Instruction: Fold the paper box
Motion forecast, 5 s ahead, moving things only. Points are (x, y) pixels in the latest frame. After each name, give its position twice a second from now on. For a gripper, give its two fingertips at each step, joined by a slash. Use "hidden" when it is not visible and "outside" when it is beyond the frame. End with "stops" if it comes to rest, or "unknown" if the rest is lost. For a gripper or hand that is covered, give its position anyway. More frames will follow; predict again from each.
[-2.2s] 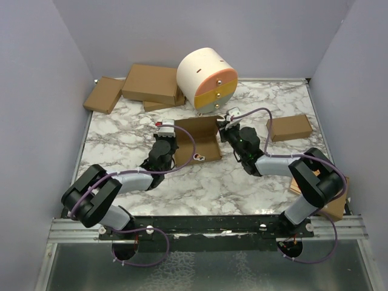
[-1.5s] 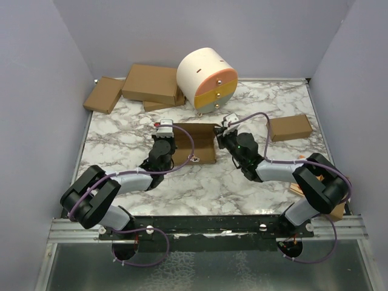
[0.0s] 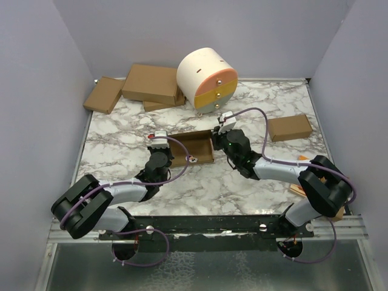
brown cardboard folding box: (190, 149) (190, 147) (190, 147) (190, 146) (189, 145) (188, 145) (187, 145) (187, 146) (186, 151) (189, 157) (191, 159)
robot's left gripper: (166, 139)/(166, 139) (165, 139)/(165, 139) (165, 138)/(165, 138) (164, 138)/(164, 138) (163, 137)/(163, 137) (162, 136)/(162, 136) (164, 137)/(164, 137) (165, 144)/(165, 144) (162, 152)/(171, 153) (168, 157)/(178, 160) (172, 170)/(182, 173)
robot's right gripper: (209, 133)/(210, 133) (207, 131)/(209, 131) (207, 132)/(209, 131) (206, 131)/(208, 130) (205, 129)/(206, 128) (204, 129)/(205, 128) (206, 141)/(207, 140) (206, 148)/(208, 147) (203, 148)/(206, 147) stops

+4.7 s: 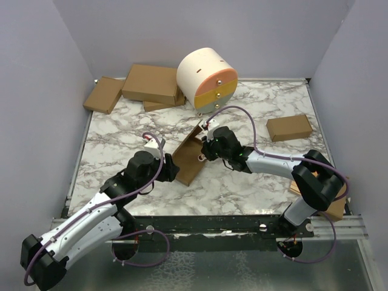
brown cardboard folding box: (191, 159) (191, 159) (191, 159) (191, 159) (191, 159) (194, 162) (202, 147) (205, 139) (205, 139) (206, 138) (208, 136)
robot's left gripper: (169, 166)/(179, 168) (171, 164)/(181, 167) (162, 166)/(171, 168) (158, 168)/(166, 168) (157, 167)/(165, 167) (157, 166)/(165, 166) (166, 153)/(177, 155) (163, 132)/(180, 138) (174, 126)/(184, 131) (181, 126)/(181, 127) (186, 124)/(186, 124)
robot's right gripper: (202, 150)/(204, 149) (201, 151)/(204, 149) (210, 147)/(213, 127) (204, 136)/(200, 119) (198, 132)/(195, 123) (199, 131)/(198, 130) (224, 124)/(224, 123) (230, 121)/(231, 120) (230, 120)/(230, 120) (229, 120)/(230, 119) (232, 118)/(233, 117)

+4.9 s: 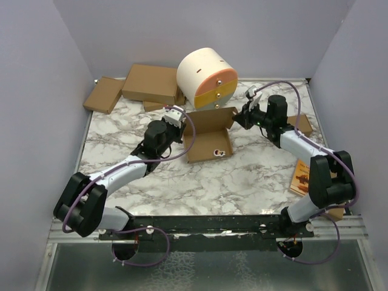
brown cardboard folding box: (209, 135) (207, 139) (205, 143) (205, 146) (204, 148) (204, 150) (205, 151) (205, 151) (205, 151) (203, 153) (201, 156)
robot's left gripper: (186, 124)/(186, 124) (184, 125)/(184, 125) (182, 133)/(182, 133) (182, 137)/(182, 137) (182, 141)/(182, 141) (182, 143)/(183, 143) (184, 144)/(184, 144) (184, 144)/(184, 144) (184, 148)/(184, 148) (182, 155)/(185, 155) (181, 162)/(186, 164)
robot's right gripper: (232, 118)/(233, 117) (228, 123)/(229, 122) (226, 130)/(227, 130) (226, 137)/(227, 136) (226, 142)/(227, 141) (226, 144)/(227, 143) (227, 144)/(228, 144) (227, 144)/(228, 144) (226, 145)/(227, 144) (225, 147)/(226, 146) (224, 148)/(225, 147)

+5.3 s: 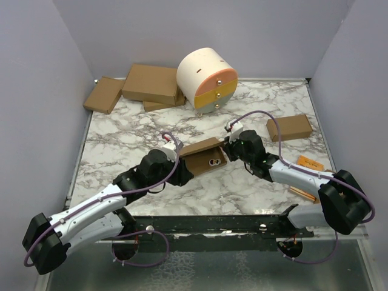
robot's left gripper: (188, 173)/(194, 176) (197, 134)/(199, 135) (194, 153)/(195, 153) (195, 158)/(196, 158) (194, 160)/(195, 160) (193, 160)/(195, 160) (190, 164)/(192, 164) (187, 160)/(189, 161) (173, 162)/(184, 162) (169, 171)/(181, 167) (172, 171)/(183, 164)
robot's right gripper: (223, 148)/(224, 148) (223, 148)/(224, 148) (221, 153)/(226, 148) (234, 161)/(241, 144) (209, 163)/(209, 161) (210, 166)/(210, 164) (209, 162)/(209, 160) (220, 149)/(222, 146) (219, 153)/(221, 152) (221, 151)/(222, 151) (222, 151)/(223, 151)

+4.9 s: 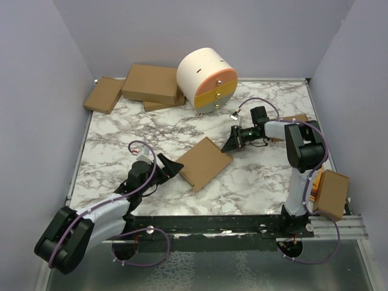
brown cardboard folding box: (204, 163) (204, 163) (204, 163) (204, 162) (204, 159) (204, 155) (199, 152) (196, 151) (196, 150) (205, 130) (212, 135)
robot's left gripper: (172, 171)/(183, 165) (173, 172)/(182, 164) (176, 169)/(183, 161) (183, 164)/(186, 160) (184, 161)/(186, 157) (185, 154)/(188, 149) (180, 155)/(182, 149) (179, 155)/(180, 149) (179, 156)/(181, 146) (171, 155)/(174, 141) (163, 151)/(171, 144)
robot's right gripper: (222, 151)/(223, 151) (223, 150)/(223, 150) (223, 151)/(223, 151) (223, 150)/(223, 150) (226, 145)/(228, 143) (226, 161)/(223, 138) (213, 173)/(209, 150) (204, 164)/(203, 149) (204, 159)/(203, 151) (209, 144)/(211, 137) (224, 135)/(226, 131)

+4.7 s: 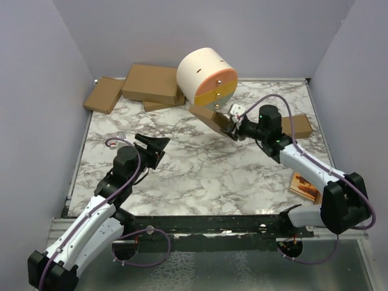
brown cardboard folding box: (212, 121) (213, 144) (213, 158) (213, 159) (213, 159) (211, 158) stops
robot's left gripper: (164, 150)/(168, 139) (167, 152)/(177, 147) (173, 157)/(185, 153) (174, 151)/(186, 148) (181, 160)/(192, 158) (189, 159)/(196, 158) (189, 157)/(196, 156) (189, 142)/(197, 142) (197, 136)/(204, 137) (197, 132)/(205, 133) (173, 140)/(188, 142)
robot's right gripper: (220, 130)/(223, 123) (223, 149)/(224, 148) (218, 153)/(221, 159) (219, 152)/(225, 154) (218, 156)/(224, 155) (214, 157)/(217, 155) (213, 155)/(220, 151) (232, 138)/(234, 136) (223, 155)/(224, 154) (217, 162)/(217, 159) (225, 156)/(228, 151)

